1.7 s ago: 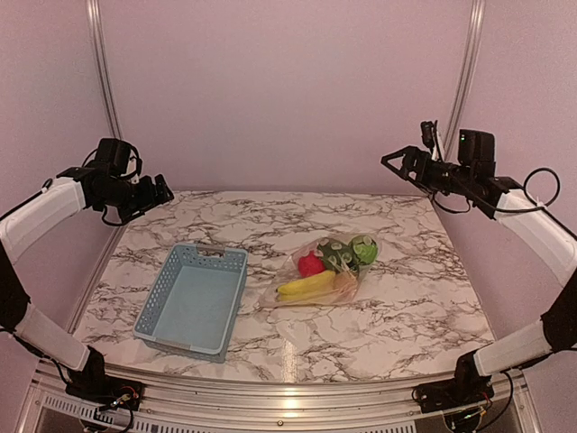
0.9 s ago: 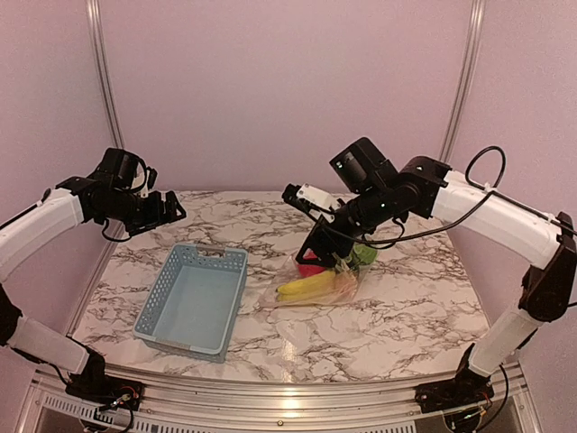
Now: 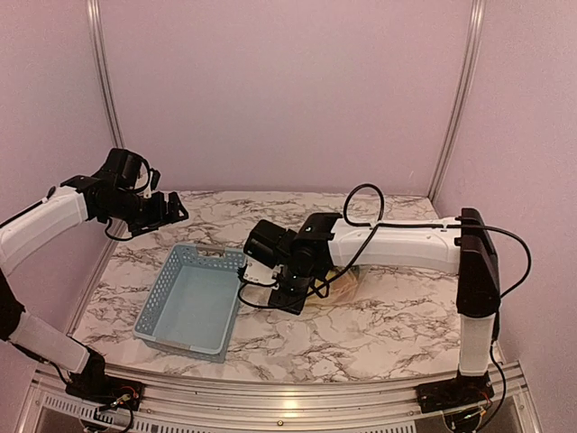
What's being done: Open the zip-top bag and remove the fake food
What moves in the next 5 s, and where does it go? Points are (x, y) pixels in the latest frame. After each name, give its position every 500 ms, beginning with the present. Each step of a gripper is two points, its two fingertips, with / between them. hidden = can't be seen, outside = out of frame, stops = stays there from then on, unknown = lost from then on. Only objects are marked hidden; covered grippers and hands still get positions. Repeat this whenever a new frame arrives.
clear zip-top bag: (322, 271) (322, 271) (318, 268) (312, 265) (306, 262) (303, 262) (302, 262) (302, 262) (302, 262) (300, 260) (296, 258)
yellow banana bunch: (307, 286) (307, 286) (300, 281) (289, 274) (278, 266) (275, 269) (275, 274) (276, 272) (276, 272) (275, 272) (272, 267)
orange-green papaya: (346, 280) (346, 280) (335, 286) (321, 294) (306, 302) (297, 306) (292, 307) (290, 307) (290, 307) (293, 307) (287, 303)
robot's left gripper: (157, 226)/(187, 216) (158, 227)/(188, 217) (164, 200)/(191, 189) (207, 194)/(229, 200) (241, 205)/(251, 223) (254, 214)/(254, 214) (263, 212)/(264, 213) (265, 211)/(266, 211) (265, 212)/(265, 213) (263, 210)/(263, 210) (254, 204)/(254, 204)
robot's right gripper: (282, 308)/(290, 286) (296, 294)/(296, 293) (299, 240)/(299, 240) (319, 211)/(319, 211) (303, 221)/(303, 221) (306, 223)/(307, 221) (279, 206)/(285, 188) (260, 210)/(266, 197) (266, 202)/(267, 200) (283, 210)/(284, 208) (309, 221)/(310, 219)

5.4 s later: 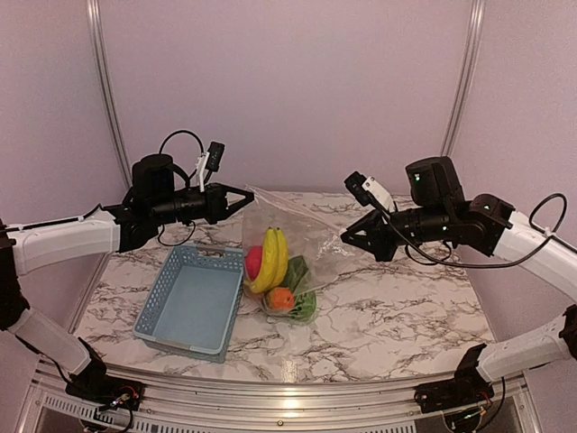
clear zip-top bag: (293, 255) (297, 253) (299, 260) (301, 258) (304, 257) (323, 248) (355, 259) (345, 267) (348, 265) (350, 265) (345, 267)
yellow banana bunch: (270, 262) (272, 257) (278, 258) (279, 257) (281, 255) (307, 252) (343, 260) (328, 264) (331, 263) (333, 262) (327, 264)
orange-green papaya: (280, 299) (279, 295) (277, 297) (278, 296) (279, 295) (304, 289) (354, 294) (343, 296) stops
red apple: (258, 262) (261, 256) (264, 254) (266, 253) (268, 252) (306, 247) (357, 250) (343, 253) (346, 253) (351, 253) (346, 255)
light green lettuce: (302, 306) (300, 302) (299, 304) (300, 304) (301, 303) (329, 299) (383, 298) (376, 300) stops
dark green vegetable: (294, 275) (294, 272) (296, 272) (297, 272) (298, 271) (330, 272) (376, 271) (362, 276) stops
round orange fruit: (257, 285) (257, 282) hidden hidden hidden hidden hidden hidden hidden (363, 263) (359, 263)
robot's left gripper: (251, 195)/(251, 195) (262, 191)/(262, 191) (275, 199)/(275, 199) (273, 201)/(273, 201) (272, 201)/(272, 201) (265, 183)/(274, 185) (256, 209)/(268, 202) (269, 233)/(280, 223) (301, 240)/(309, 232) (319, 232)/(319, 232) (276, 242)/(276, 242)
robot's right gripper: (344, 237)/(345, 236) (359, 255)/(362, 253) (330, 217)/(339, 208) (314, 230)/(322, 221) (315, 227)/(315, 227) (348, 197)/(348, 197) (341, 205)/(341, 205) (312, 211)/(312, 211) (319, 210)/(319, 210) (329, 211)/(329, 211) (333, 222)/(333, 222)

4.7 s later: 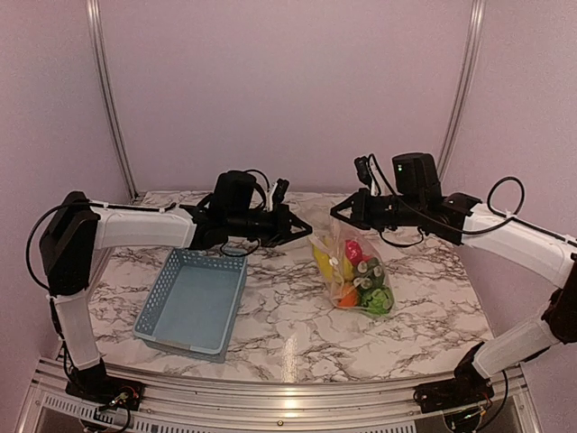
clear zip-top bag: (350, 266) (341, 268) (331, 268) (337, 274) (340, 279) (341, 282) (342, 283) (343, 284) (339, 287) stops
yellow banana bunch: (332, 262) (324, 266) (317, 269) (318, 271) (318, 273) (316, 278) (315, 281) (315, 282) (313, 286) stops
red apple: (352, 253) (341, 256) (334, 260) (335, 260) (333, 261) (329, 263) (326, 266) (325, 267) (320, 271) stops
dark green vegetable: (369, 275) (362, 275) (357, 276) (357, 277) (356, 278) (355, 278) stops
robot's left gripper: (309, 230)/(309, 230) (270, 242)/(271, 242) (240, 227)/(258, 233) (274, 225)/(283, 237) (299, 250)/(305, 265) (301, 257)/(309, 275) (274, 272)/(280, 292) (301, 246)/(306, 258) (281, 299)/(282, 311) (285, 290)/(287, 303) (292, 268)/(298, 281)
robot's right gripper: (332, 212)/(332, 212) (332, 227)/(332, 227) (314, 235)/(314, 235) (314, 236)/(314, 236) (318, 242)/(318, 242) (319, 243)/(319, 243) (316, 249)/(316, 249) (313, 253)/(313, 253) (313, 253)/(313, 253) (312, 256)/(312, 256) (312, 258)/(312, 258)

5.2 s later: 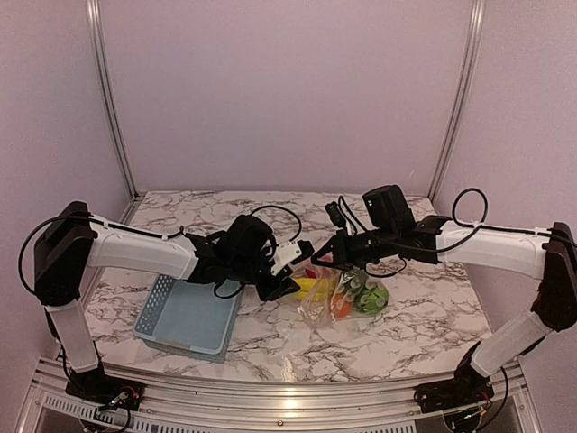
clear zip-top bag: (340, 292) (340, 292) (340, 295) (341, 299) (350, 294) (350, 282) (350, 273) (342, 273) (338, 269) stops
yellow banana bunch: (312, 288) (313, 289) (312, 290) (316, 292) (328, 286) (320, 261) (320, 249) (323, 222) (294, 184) (207, 249) (194, 281)
orange-green papaya: (341, 302) (341, 302) (340, 304) (344, 308) (354, 305) (355, 299) (356, 295) (344, 296) (339, 297) stops
red apple: (318, 274) (319, 274) (315, 278) (312, 282) hidden (339, 274) (344, 272) (334, 274) (330, 273) stops
light green lettuce: (371, 298) (372, 299) (372, 299) (374, 300) (386, 301) (386, 301) (385, 297) (373, 297) stops
dark green vegetable: (352, 282) (353, 283) (353, 285) (356, 289) (370, 288) (371, 282) (371, 275) (361, 275) stops
robot's left gripper: (291, 273)/(298, 289) (297, 274)/(304, 292) (297, 284)/(301, 299) (297, 296)/(299, 304) (311, 292)/(315, 297) (303, 271)/(308, 271) (307, 259)/(311, 257) (306, 242)/(310, 242) (286, 199)/(291, 199) (192, 255)/(199, 254) (188, 293)/(196, 291)
robot's right gripper: (313, 260)/(313, 260) (314, 262)/(314, 262) (318, 267)/(318, 267) (322, 280)/(322, 280) (327, 263)/(327, 263) (337, 248)/(337, 248) (345, 238)/(345, 238) (344, 234)/(344, 234) (343, 238)/(343, 238) (339, 238)/(339, 238) (338, 239)/(338, 239)

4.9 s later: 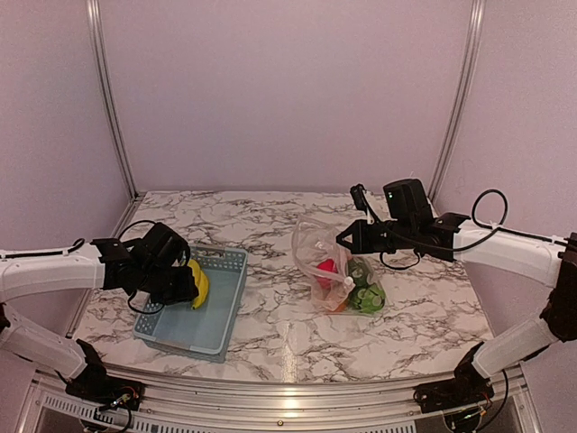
clear zip-top bag: (336, 268) (336, 268) (335, 271) (333, 274) (331, 277) (329, 282) (327, 285) (326, 290) (325, 296) stops
orange-green papaya: (338, 297) (338, 297) (337, 297) (336, 298) (336, 298) (334, 300) (330, 302) (303, 305) (303, 312) (293, 305) (291, 298)
red apple: (328, 273) (328, 273) (327, 274) (325, 275) (324, 276) (319, 278) stops
light green lettuce: (369, 299) (369, 299) (368, 299) (367, 299) (366, 299) (365, 300) (363, 300) (359, 304) (363, 309) stops
dark green vegetable: (357, 275) (357, 275) (355, 275) (352, 275) (349, 275) (345, 276) (341, 280) (331, 292) (333, 303) stops
blue plastic basket: (193, 300) (186, 289) stops
robot's left gripper: (189, 293)/(196, 292) (185, 279)/(192, 278) (182, 259)/(205, 253) (273, 226)/(285, 222) (298, 263)/(305, 261) (292, 276)/(303, 272) (289, 286)/(304, 281) (292, 291)/(309, 286) (288, 300)/(307, 303) (282, 312)/(302, 320) (281, 307)/(294, 312)
robot's right gripper: (338, 239)/(338, 239) (338, 239)/(338, 239) (333, 238)/(333, 238) (319, 233)/(319, 233) (305, 227)/(308, 227) (356, 239)/(368, 243) (356, 267)/(366, 270) (343, 283)/(351, 284) (348, 288)/(357, 289) (360, 287)/(375, 289) (362, 286)/(365, 286)

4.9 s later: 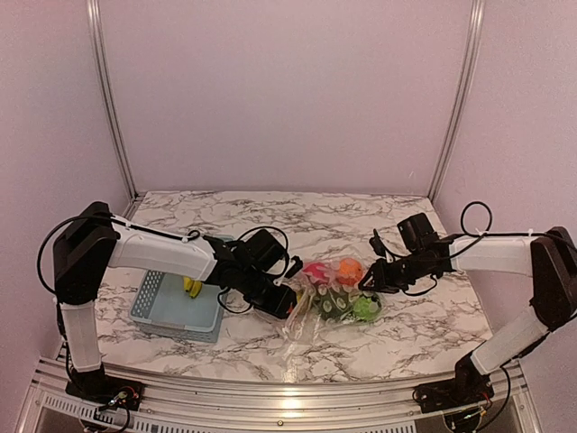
clear zip-top bag: (324, 299) (317, 294) (315, 293) (314, 295) (313, 297) (317, 297) (322, 298) (326, 299) (328, 305) (330, 308) (330, 309)
orange-green papaya: (292, 302) (288, 279) (226, 265) (203, 275) (205, 292) stops
red apple: (316, 275) (314, 280) (314, 281) (314, 281) (314, 282) (314, 283) (314, 284) (318, 282) (318, 282) (316, 288) (309, 289)
light green lettuce: (365, 308) (363, 306) (365, 306) (364, 307) (363, 307) (363, 310) (359, 315) (357, 318) stops
dark green vegetable: (334, 302) (333, 302) (333, 302) (334, 302) (334, 302) (334, 304) (330, 307) (328, 308) (328, 307) (326, 311) (320, 314)
round orange fruit: (350, 272) (352, 272) (353, 271) (353, 271) (352, 272) (353, 274) (354, 279) (355, 281) (356, 282) (353, 284) (351, 284)
robot's left gripper: (284, 310)/(297, 315) (271, 289)/(284, 293) (211, 282)/(224, 282) (187, 283)/(205, 279) (205, 260)/(222, 256) (262, 297)/(269, 296) (292, 285)/(307, 282) (301, 289)/(320, 288) (304, 293)/(327, 300) (313, 309)/(336, 320) (302, 312)/(322, 321)
robot's right gripper: (360, 287)/(367, 288) (366, 286)/(366, 286) (368, 287)/(368, 287) (367, 286)/(367, 286) (366, 287)/(366, 287) (365, 290)/(365, 290) (362, 297)/(362, 297) (361, 299)/(361, 299) stops

